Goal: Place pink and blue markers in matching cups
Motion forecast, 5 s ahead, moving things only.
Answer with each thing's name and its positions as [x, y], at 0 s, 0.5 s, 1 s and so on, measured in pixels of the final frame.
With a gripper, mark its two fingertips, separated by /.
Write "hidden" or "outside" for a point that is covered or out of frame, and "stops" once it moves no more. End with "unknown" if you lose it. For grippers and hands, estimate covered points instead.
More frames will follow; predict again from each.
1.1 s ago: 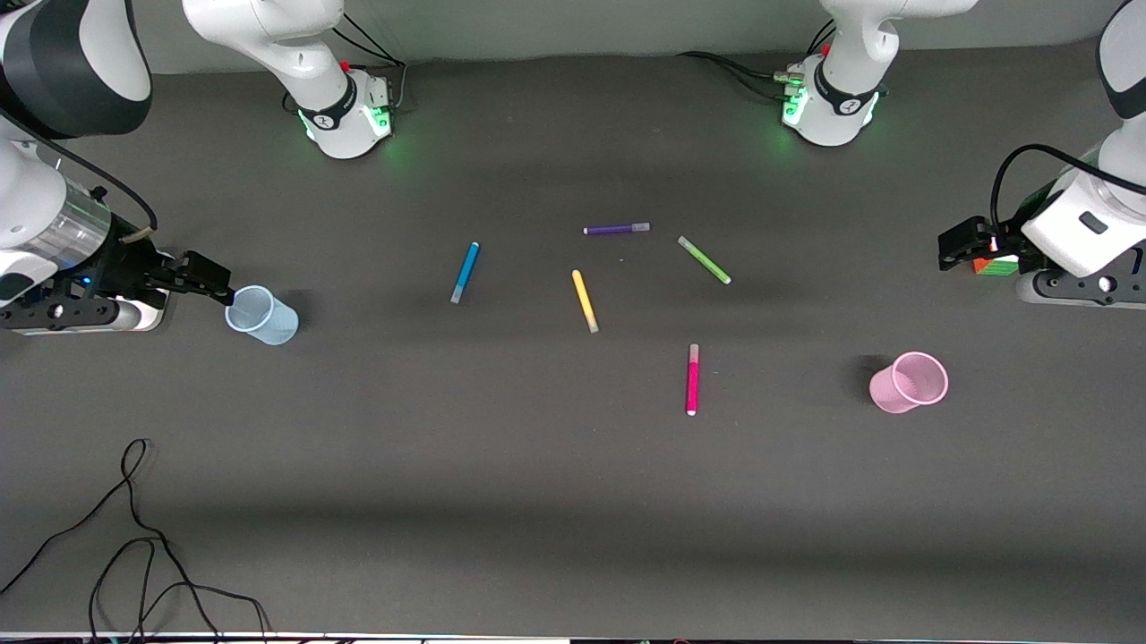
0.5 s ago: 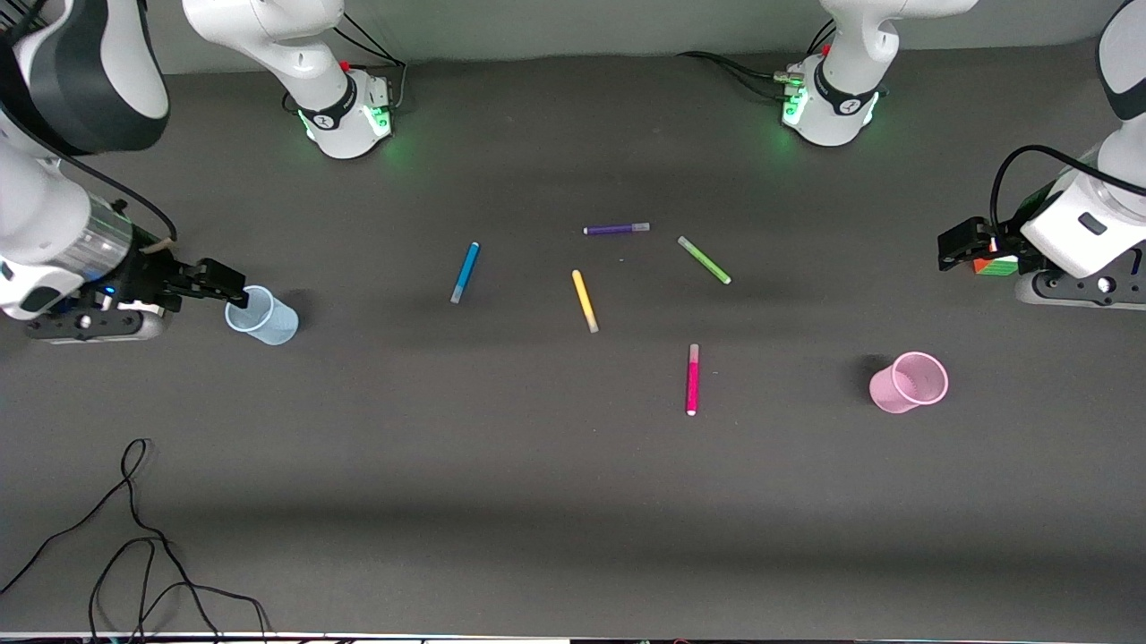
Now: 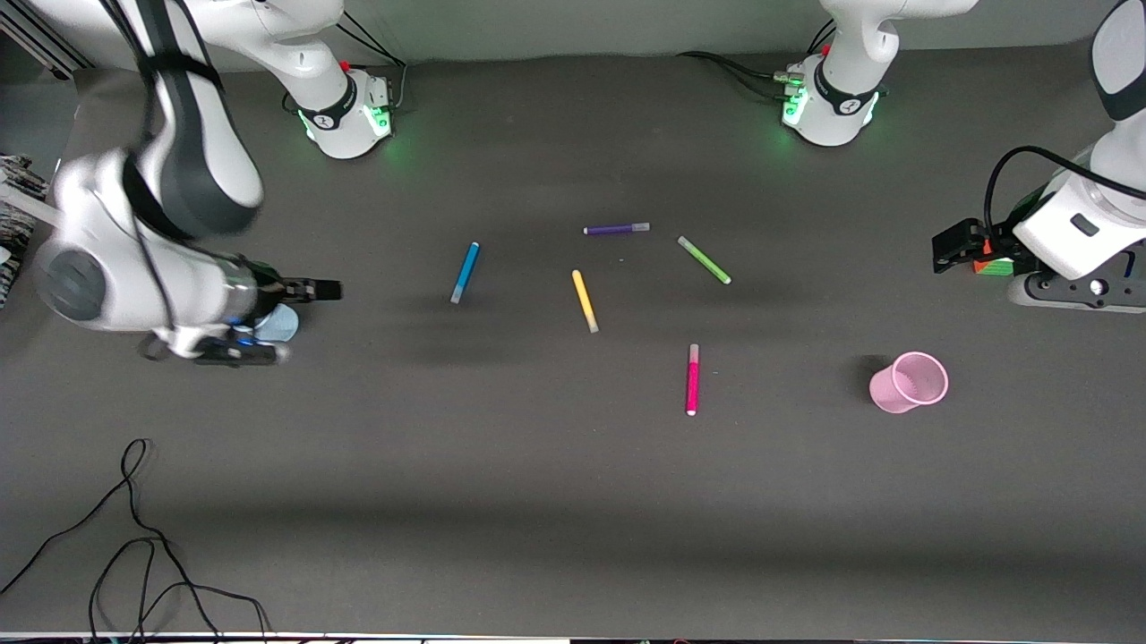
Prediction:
blue marker: [466, 272] [466, 272] [466, 272] [466, 272] [463, 271] [393, 287] [294, 311] [244, 321] [234, 316] [247, 314] [254, 318]
pink marker: [693, 379] [693, 379] [693, 379] [693, 379] [693, 379] [693, 379] [693, 379] [693, 379] [694, 381] [717, 385] [798, 381]
robot's left gripper: [938, 267]/[1011, 272] [818, 279]/[885, 291] [716, 306]/[776, 314] [686, 340]/[738, 347] [668, 350]/[715, 357] [673, 353]/[711, 358] [685, 356]/[697, 357] [687, 356]/[695, 357] [689, 358]/[696, 358] [698, 361]/[706, 361] [786, 350]/[795, 350]
robot's right gripper: [284, 292]/[336, 291] [367, 289]/[410, 298] [421, 287]/[462, 302] [445, 288]/[467, 298] [453, 291]/[460, 294] [371, 301]/[379, 303] [283, 339]/[293, 340] [225, 338]/[235, 337] [219, 320]/[229, 319] [221, 318]/[241, 316] [199, 314]/[253, 309]

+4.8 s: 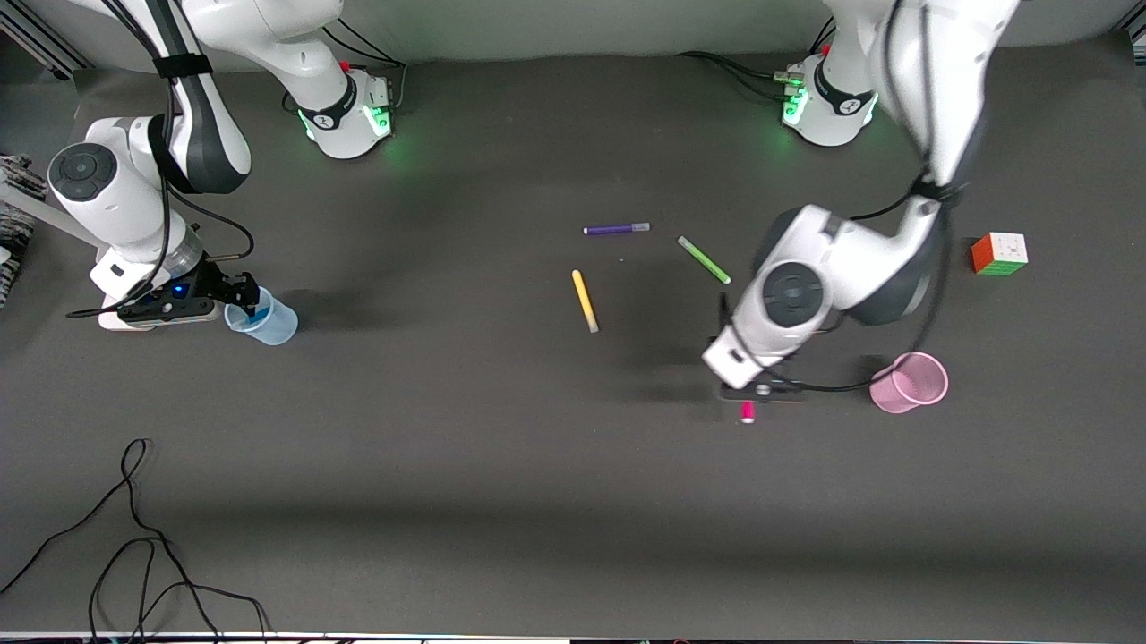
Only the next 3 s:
pink marker: [748, 386] [865, 372] [949, 355] [931, 348] [917, 362] [910, 374] [910, 376]
robot's left gripper: [740, 357]/[749, 357] [859, 336]/[869, 337] [958, 316]/[968, 317] [934, 315]/[944, 316] [914, 321]/[928, 322] [922, 331]/[980, 332] [968, 332]/[1037, 331]
robot's right gripper: [209, 317]/[250, 313] [194, 316]/[249, 311] [158, 290]/[222, 283] [121, 289]/[185, 287] [128, 283]/[191, 282] [131, 283]/[194, 282] [129, 294]/[192, 293]

